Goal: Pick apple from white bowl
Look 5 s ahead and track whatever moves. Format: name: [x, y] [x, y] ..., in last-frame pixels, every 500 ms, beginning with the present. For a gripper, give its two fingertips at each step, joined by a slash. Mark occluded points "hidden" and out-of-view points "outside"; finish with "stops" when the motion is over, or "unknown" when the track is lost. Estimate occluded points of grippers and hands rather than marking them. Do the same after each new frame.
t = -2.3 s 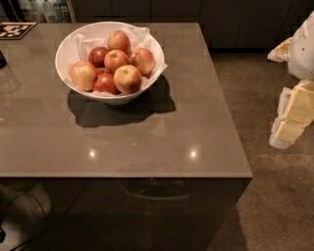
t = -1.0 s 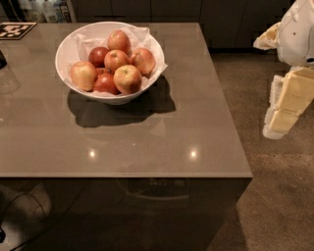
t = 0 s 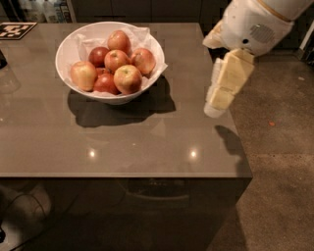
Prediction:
robot gripper with cream fingers: [212, 114]/[204, 43] [204, 113]/[200, 42] [177, 110]/[185, 39] [172, 109]/[185, 40] [163, 114]/[181, 43] [146, 122]/[168, 45] [136, 124]/[160, 43] [115, 113]/[142, 35] [102, 104]/[131, 30] [93, 95]/[125, 27] [85, 86]/[118, 24]

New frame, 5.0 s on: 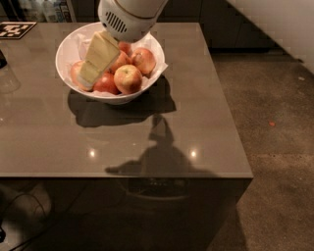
robot gripper with cream fingers: [85, 86]/[118, 24] [89, 86]/[121, 30] [93, 87]/[125, 36] [93, 93]/[125, 44] [99, 93]/[130, 46] [107, 93]/[137, 48] [107, 94]/[138, 49] [111, 98]/[140, 53] [116, 97]/[139, 60] [118, 96]/[138, 62] [125, 91]/[137, 66]

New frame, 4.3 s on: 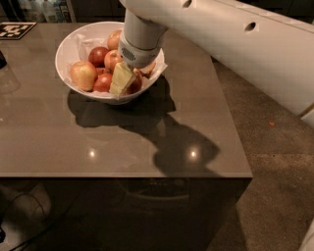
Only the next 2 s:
red-yellow apple: [128, 79] [131, 78] [131, 68] [130, 53] [129, 39]
robot gripper with cream fingers: [116, 97]/[139, 60] [123, 93]/[137, 64] [124, 81]/[137, 56] [121, 67]/[136, 41] [119, 52]/[136, 26]

